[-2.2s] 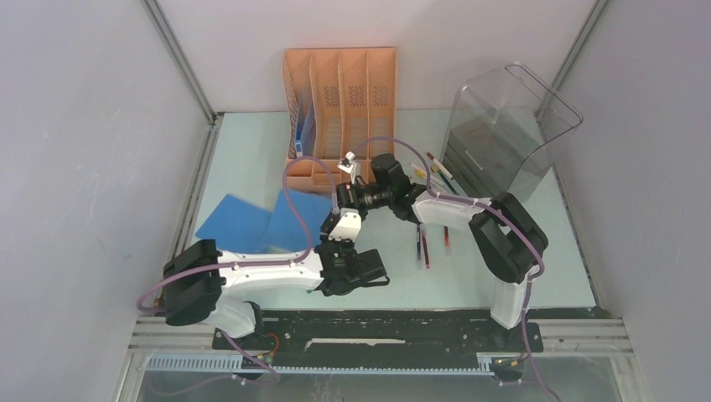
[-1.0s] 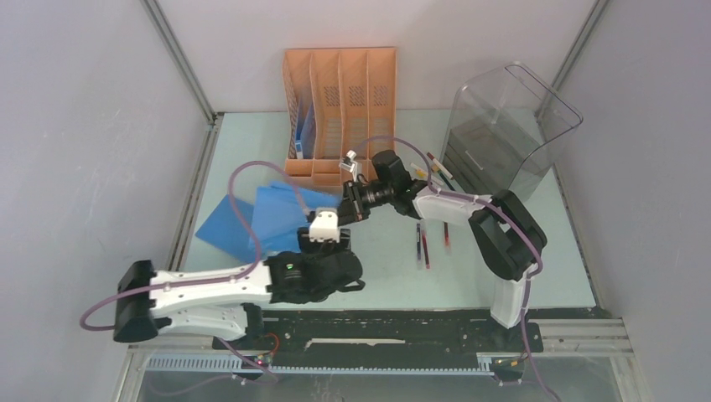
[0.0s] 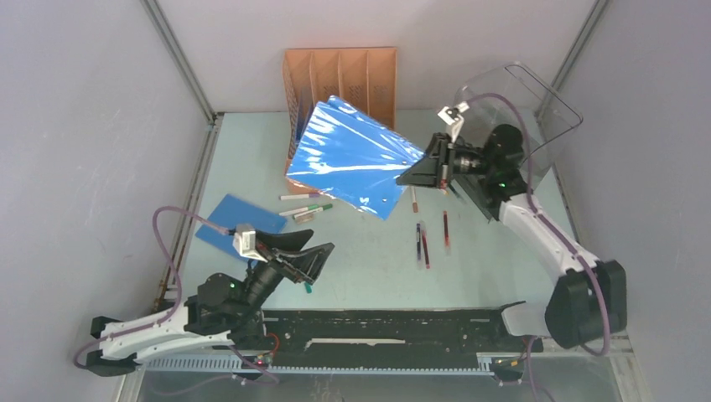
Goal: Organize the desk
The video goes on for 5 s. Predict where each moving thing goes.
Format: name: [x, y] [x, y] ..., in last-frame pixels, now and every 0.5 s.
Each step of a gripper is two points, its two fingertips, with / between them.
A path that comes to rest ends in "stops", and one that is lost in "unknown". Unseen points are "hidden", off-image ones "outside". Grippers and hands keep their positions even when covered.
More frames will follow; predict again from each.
blue plastic folder: [354, 157] [375, 160] [375, 160] [375, 160] [364, 167] [352, 174] [351, 195] [362, 211] [371, 213] [382, 202] [393, 191]
robot's left gripper: [314, 230]/[333, 243] [348, 212]/[362, 230] [367, 204]/[375, 217] [375, 201]/[377, 207] [375, 201]/[375, 201] [358, 208]/[358, 208] [346, 229]/[346, 229] [355, 245]/[355, 245] [359, 249]/[359, 249] [343, 229]/[349, 241] [334, 229]/[334, 239]
robot's right gripper: [397, 178]/[397, 178] [419, 185]/[419, 184] [419, 185]/[419, 184] [417, 186]/[417, 185] [411, 188]/[411, 187] [409, 199]/[409, 180] [401, 208]/[399, 192] [386, 223]/[381, 208] [381, 213]/[381, 213] [392, 201]/[392, 201] [413, 183]/[413, 183]

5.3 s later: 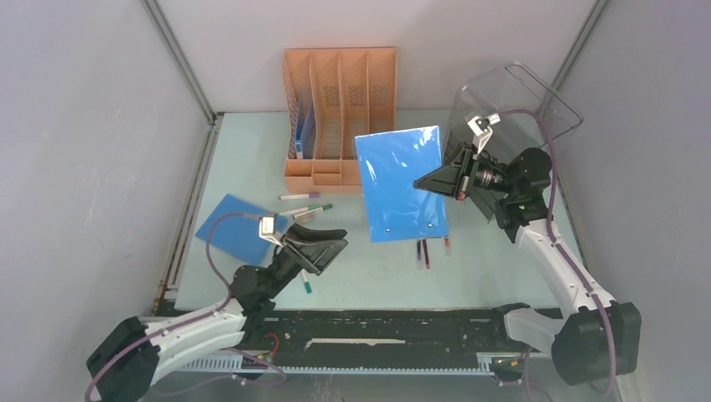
blue plastic folder: [401, 183] [403, 184] [406, 184] [408, 184] [409, 182] [405, 184] [392, 192] [381, 211] [371, 230] [371, 242] [375, 246]
robot's left gripper: [346, 231]/[346, 239] [368, 230]/[370, 238] [391, 221]/[394, 228] [380, 228]/[384, 231] [396, 227]/[398, 231] [399, 213]/[400, 212] [381, 214]/[381, 214] [361, 226]/[361, 226] [348, 244]/[348, 244] [346, 257]/[346, 257] [351, 257]/[351, 257]
robot's right gripper: [415, 181]/[415, 181] [416, 180]/[416, 180] [416, 179]/[416, 179] [421, 178]/[421, 178] [422, 177]/[422, 177] [418, 179]/[418, 179] [413, 184]/[415, 179] [415, 192]/[423, 168] [418, 207]/[425, 179] [405, 227]/[405, 200] [399, 239]/[395, 223]

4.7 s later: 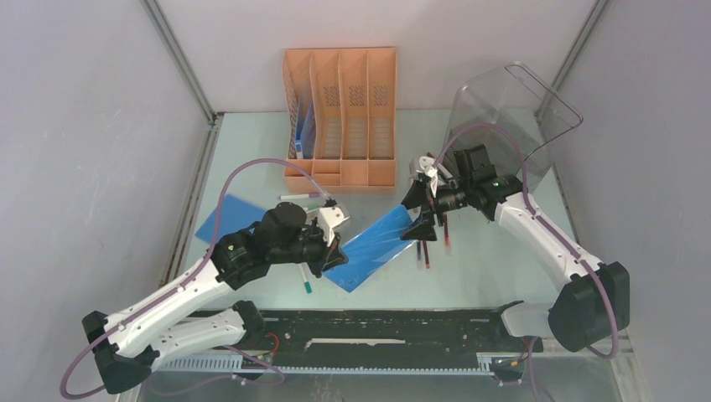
blue plastic folder: [372, 248] [377, 242] [380, 229] [384, 217] [382, 217] [381, 219] [376, 218] [349, 197] [311, 149] [315, 121] [317, 102]
robot's left gripper: [348, 260]/[348, 260] [353, 255]/[353, 255] [331, 234]/[351, 257] [339, 238]/[354, 260] [351, 232]/[362, 257] [360, 227]/[365, 247] [363, 234]/[363, 239] [336, 215]/[338, 219] [304, 166]/[309, 168] [306, 129]/[311, 130] [314, 116]/[319, 117]
robot's right gripper: [400, 235]/[398, 210] [396, 232]/[396, 232] [403, 217]/[403, 217] [410, 211]/[410, 211] [408, 212]/[408, 212] [407, 213]/[407, 213] [408, 218]/[404, 210] [413, 208]/[414, 185] [417, 204]/[421, 180] [431, 220]/[438, 191] [432, 221]/[440, 193]

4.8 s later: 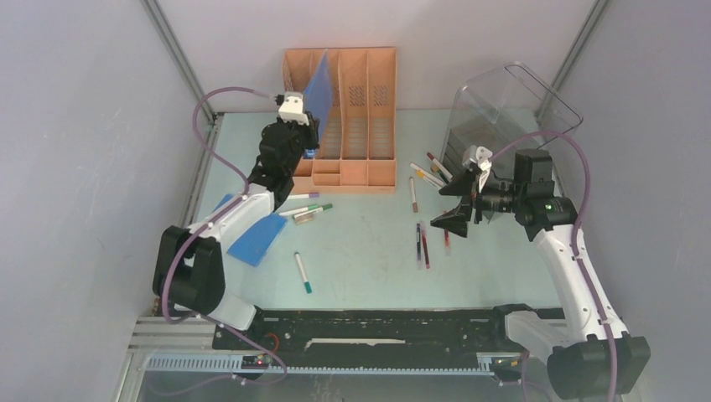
blue plastic folder: [317, 102] [320, 104] [327, 111] [327, 114] [328, 107] [330, 126] stops
robot's left gripper: [312, 118]/[317, 119] [317, 118]/[322, 119] [325, 126]/[329, 126] [325, 127]/[329, 127] [326, 119]/[330, 119] [320, 118]/[335, 118] [306, 113]/[334, 113] [290, 157]/[317, 153] [270, 218]/[294, 204] [255, 254]/[274, 230] [245, 271]/[258, 248]
robot's right gripper: [431, 220]/[439, 192] [433, 221]/[441, 193] [433, 220]/[442, 193] [432, 221]/[440, 194] [432, 222]/[440, 195] [431, 223]/[440, 196] [431, 223]/[440, 196] [430, 225]/[438, 197] [425, 230]/[432, 201] [421, 234]/[426, 205] [419, 237]/[424, 209]

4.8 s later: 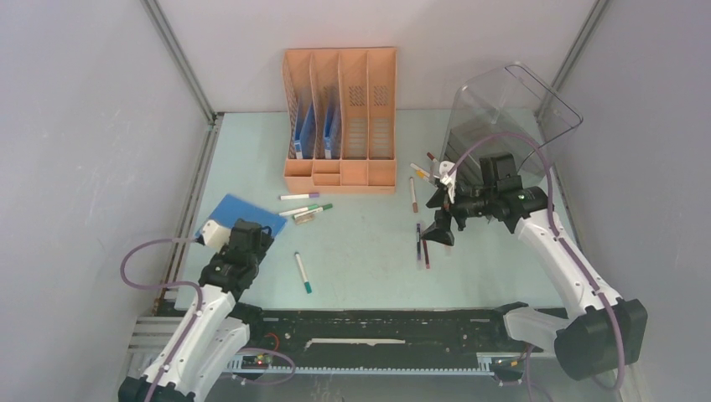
blue plastic folder: [240, 230] [240, 230] [240, 228] [240, 227] [240, 227] [240, 227] [240, 225] [239, 222] [237, 218] [233, 214] [227, 199]
robot's left gripper: [246, 261]/[262, 237] [247, 267]/[256, 247] [250, 263]/[256, 247] [253, 261]/[258, 246] [251, 262]/[259, 243] [252, 260]/[261, 241] [257, 258]/[265, 240] [258, 252]/[261, 240] [255, 240]/[255, 239] [252, 235]/[252, 235] [239, 213]/[239, 213]

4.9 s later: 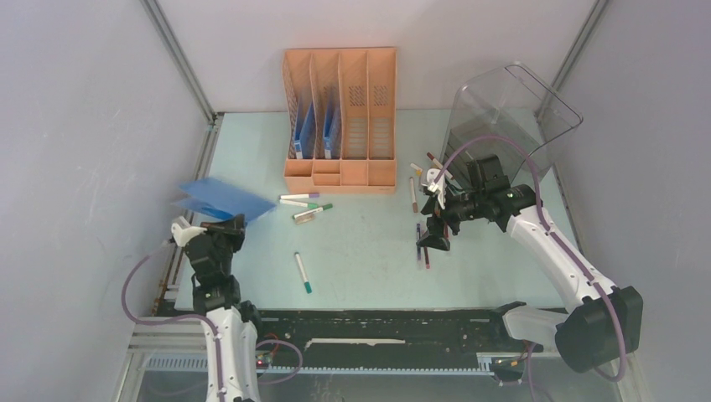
blue plastic folder: [226, 202] [234, 186] [249, 171] [280, 163] [308, 162] [341, 227] [358, 260] stops
robot's left gripper: [241, 216]/[241, 216] [239, 204]/[239, 204] [241, 187]/[241, 187] [257, 173]/[257, 173] [282, 169]/[282, 169] [325, 167]/[325, 167] [318, 197]/[332, 197] [315, 250]/[338, 252] [319, 269]/[340, 269] [320, 279]/[338, 277] [331, 280]/[341, 277]
robot's right gripper: [417, 243]/[420, 214] [417, 243]/[420, 214] [417, 243]/[420, 214] [415, 247]/[416, 218] [418, 234]/[418, 210] [411, 219]/[410, 205] [407, 223]/[409, 207] [406, 227]/[411, 211] [392, 242]/[395, 229] [379, 247]/[391, 247] [376, 256]/[386, 257]

